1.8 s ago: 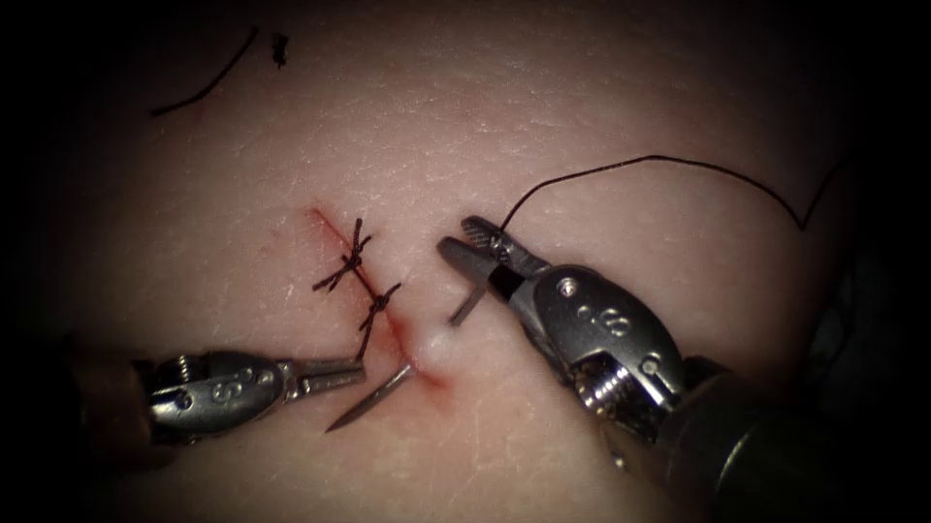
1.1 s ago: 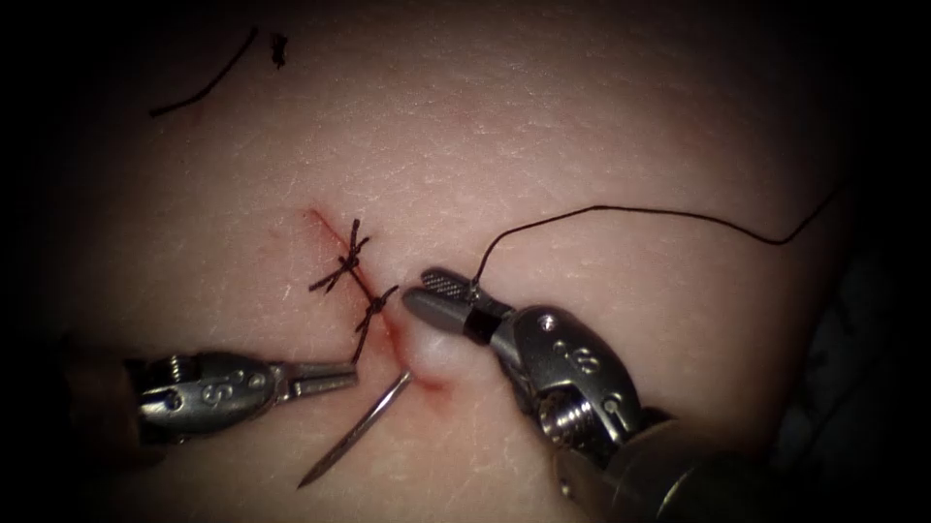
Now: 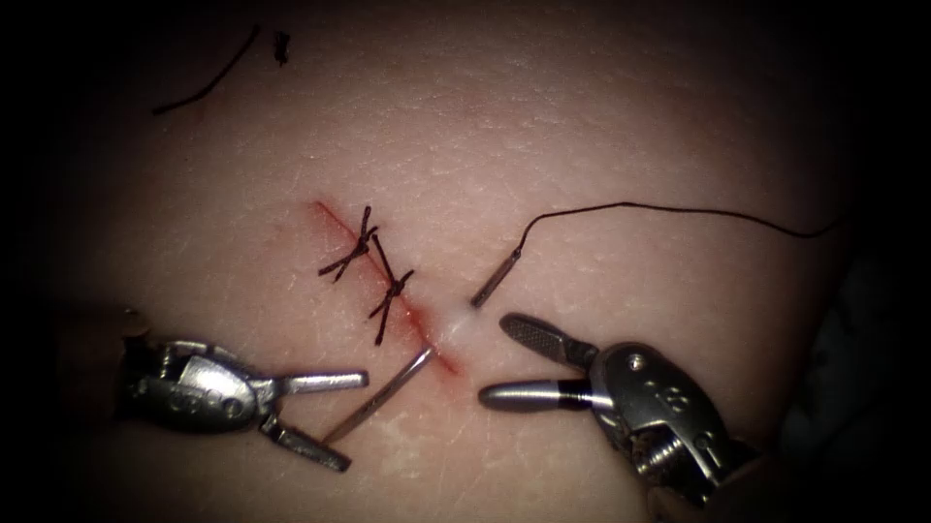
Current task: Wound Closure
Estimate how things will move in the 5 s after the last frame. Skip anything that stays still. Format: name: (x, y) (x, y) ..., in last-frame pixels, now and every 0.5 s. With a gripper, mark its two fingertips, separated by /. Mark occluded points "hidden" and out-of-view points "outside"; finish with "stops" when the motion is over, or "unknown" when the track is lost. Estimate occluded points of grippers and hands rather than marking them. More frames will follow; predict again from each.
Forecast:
curved suture needle: (432, 353) (432, 353) (430, 370) (413, 417) (379, 480) (406, 418) (495, 301) (539, 300) (547, 320) (552, 320) (562, 321)
long black suture thread: (681, 216) (681, 216) (672, 203) (653, 192) (627, 201) (610, 225) (596, 229) (596, 227) (598, 231) stops
left gripper: (367, 379)/(348, 466) (404, 395)/(387, 449) (406, 415)/(393, 457) (386, 464)/(372, 486) (333, 521)/(312, 521) (354, 466)/(339, 488) (473, 371)/(467, 425) (536, 381)/(533, 429) (550, 418)/(546, 459) (557, 421)/(553, 460) (562, 429)/(557, 466)
right gripper: (479, 395)/(502, 320) (473, 410)/(495, 334) (468, 421)/(488, 348) (467, 432)/(486, 359) (475, 436)/(490, 372) (496, 441)/(507, 373) (540, 409)/(562, 330) (587, 318)/(619, 271) (579, 284)/(613, 253) (519, 298)/(555, 273) (496, 300)/(524, 284)

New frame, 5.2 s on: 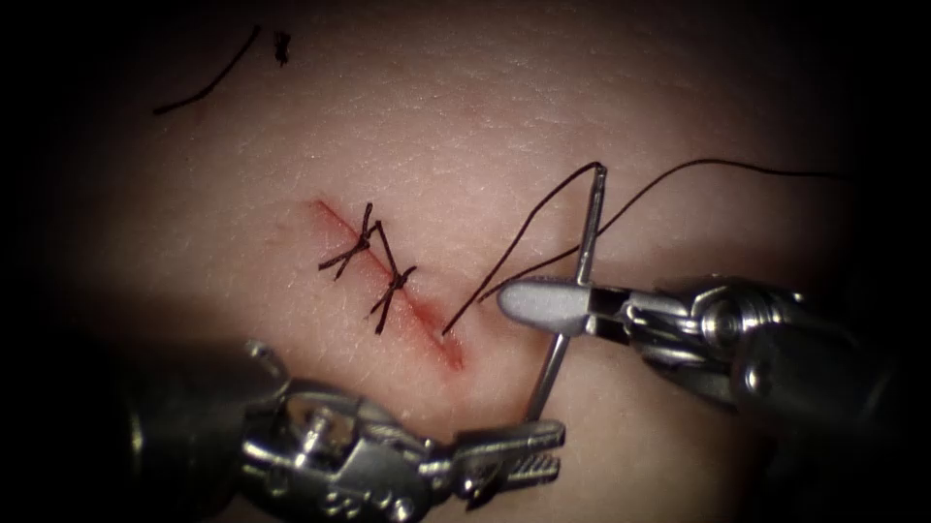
curved suture needle: (567, 323) (559, 328) (551, 333) (544, 339) (545, 348) (545, 355) (544, 360) (539, 359) (531, 328) (512, 293) (489, 264)
long black suture thread: (604, 231) (603, 228) (603, 225) (603, 222) (606, 219) (609, 217) (611, 214) (619, 203) (624, 192) (617, 193) (604, 199)
left gripper: (563, 433)/(557, 469) (498, 413)/(492, 443) (433, 393)/(427, 416) (389, 374)/(383, 392) (428, 358)/(421, 374) (448, 344)/(441, 357) (442, 331)/(435, 343) (451, 331)/(444, 342) (437, 325)/(429, 335) (417, 328)/(409, 338) (403, 334)/(394, 344)
right gripper: (498, 298)/(518, 286) (500, 285)/(520, 271) (502, 273)/(522, 255) (504, 264)/(524, 243) (505, 271)/(526, 246) (505, 276)/(526, 250) (503, 280)/(525, 254) (497, 276)/(519, 248) (503, 238)/(527, 208) (492, 203)/(518, 174) (467, 179)/(493, 151)

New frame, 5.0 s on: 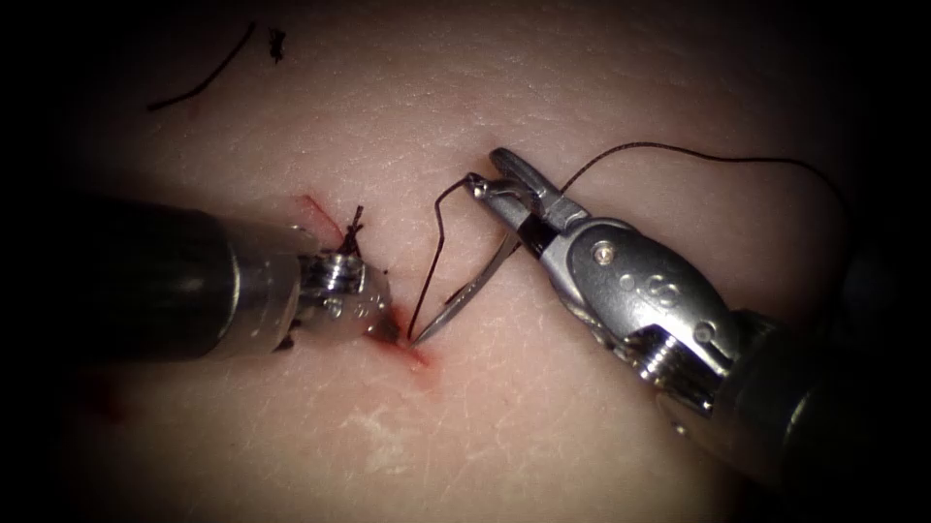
curved suture needle: (489, 264) (468, 276) (461, 285) (454, 293) (447, 302) (449, 299) (452, 297) (455, 296) (457, 297) (454, 296) (448, 298)
left gripper: (403, 334)/(394, 344) (400, 343)/(393, 353) (380, 341)/(373, 353) (360, 339)/(354, 353) (340, 337)/(335, 353) (348, 354)/(343, 370) (356, 372)/(351, 388) (363, 382)/(359, 397) stops
right gripper: (467, 179)/(493, 151) (447, 186)/(476, 161) (438, 198)/(466, 173) (430, 210)/(457, 185) (422, 222)/(448, 198) (427, 221)/(454, 196) (433, 219)/(459, 195) (440, 217)/(466, 194) (446, 214)/(472, 191) (443, 212)/(470, 190) (437, 213)/(464, 191)

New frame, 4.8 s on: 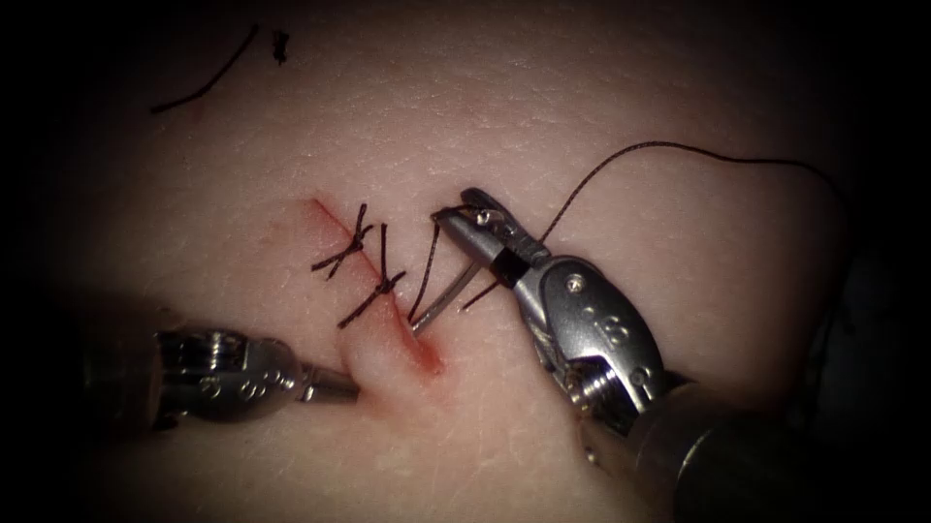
curved suture needle: (448, 298) (448, 298) (450, 298) (452, 299) (417, 321) (394, 346) (361, 382) (396, 356) (417, 338) stops
long black suture thread: (608, 200) (608, 198) (605, 197) (602, 196) (575, 210) (567, 217) (579, 215) (599, 205) stops
left gripper: (362, 385)/(358, 400) (360, 384)/(357, 400) (360, 386)/(357, 402) (361, 389)/(358, 405) (338, 396)/(335, 414) (331, 404)/(325, 420) (336, 398)/(330, 414) (310, 368)/(307, 384) (326, 368)/(321, 389) (360, 378)/(300, 456) (393, 382)/(316, 449)
right gripper: (436, 214)/(464, 192) (439, 211)/(464, 189) (445, 210)/(467, 190) (451, 209)/(471, 192) (408, 246)/(425, 228) (382, 269)/(400, 250) (335, 314)/(349, 293) (359, 286)/(388, 247) (499, 291)/(515, 245) (517, 306)/(531, 253) (543, 336)/(555, 275)

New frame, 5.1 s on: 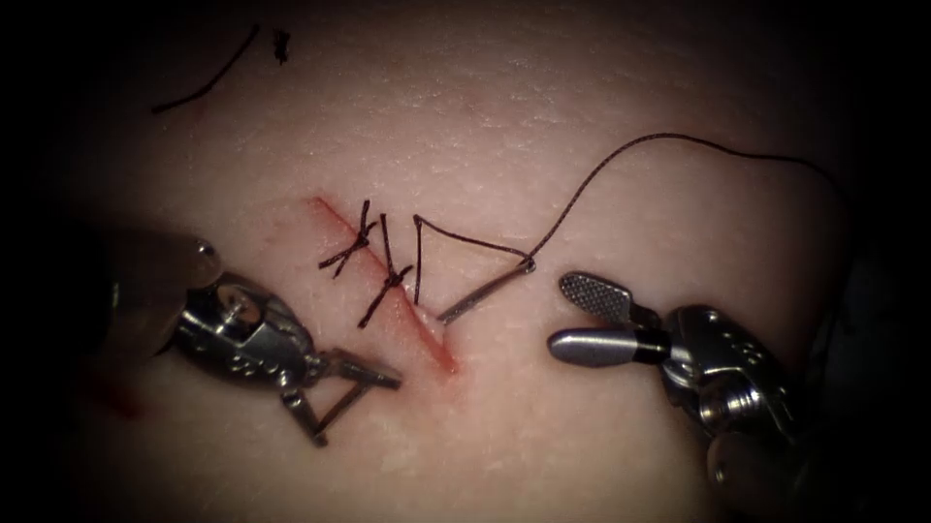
curved suture needle: (422, 337) (404, 347) (369, 368) (309, 407) (249, 446) (205, 466) (192, 475) (173, 427) (148, 426) (91, 301) hidden
long black suture thread: (594, 208) (584, 226) (580, 237) (584, 237) (587, 237) (570, 246) (553, 263) (517, 290) (451, 332) (419, 336) (424, 326)
left gripper: (400, 382)/(321, 445) (382, 402)/(341, 440) (371, 414)/(354, 437) outside outside outside outside outside outside outside outside
right gripper: (548, 343)/(560, 280) (548, 356)/(562, 290) (534, 379)/(549, 309) (497, 420)/(514, 342) (460, 461)/(480, 374) (381, 438)/(409, 362) (352, 388)/(363, 364) (342, 421)/(349, 404) outside (276, 521)/(298, 463) (340, 497)/(372, 395)

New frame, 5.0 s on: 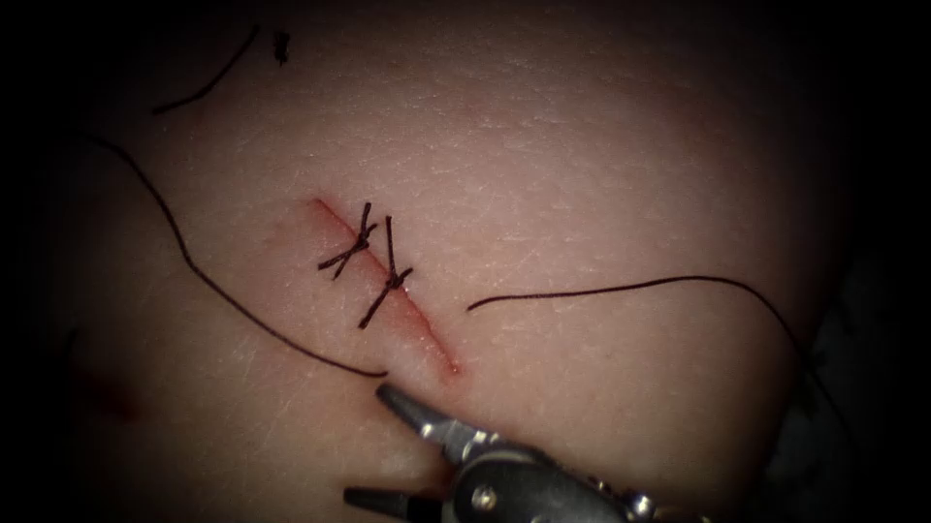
curved suture needle: hidden hidden hidden (104, 285) (126, 290) (131, 292) (131, 292) (132, 293) (135, 297) stops
long black suture thread: (425, 325) (415, 336) (401, 352) (383, 364) (364, 372) (364, 372) (364, 373) (353, 377) (312, 380) stops
left gripper: outside outside outside (70, 368)/(89, 409) (97, 375)/(115, 416) (103, 380)/(120, 420) (102, 381)/(118, 422) (103, 384)/(120, 425) (107, 387)/(123, 427) (114, 390)/(130, 430) (115, 391)/(131, 430)
right gripper: (345, 495)/(378, 389) outside outside outside outside (355, 469)/(378, 371) (340, 443)/(356, 376) (321, 478)/(326, 461) outside (291, 511)/(297, 493) (291, 521)/(304, 433)

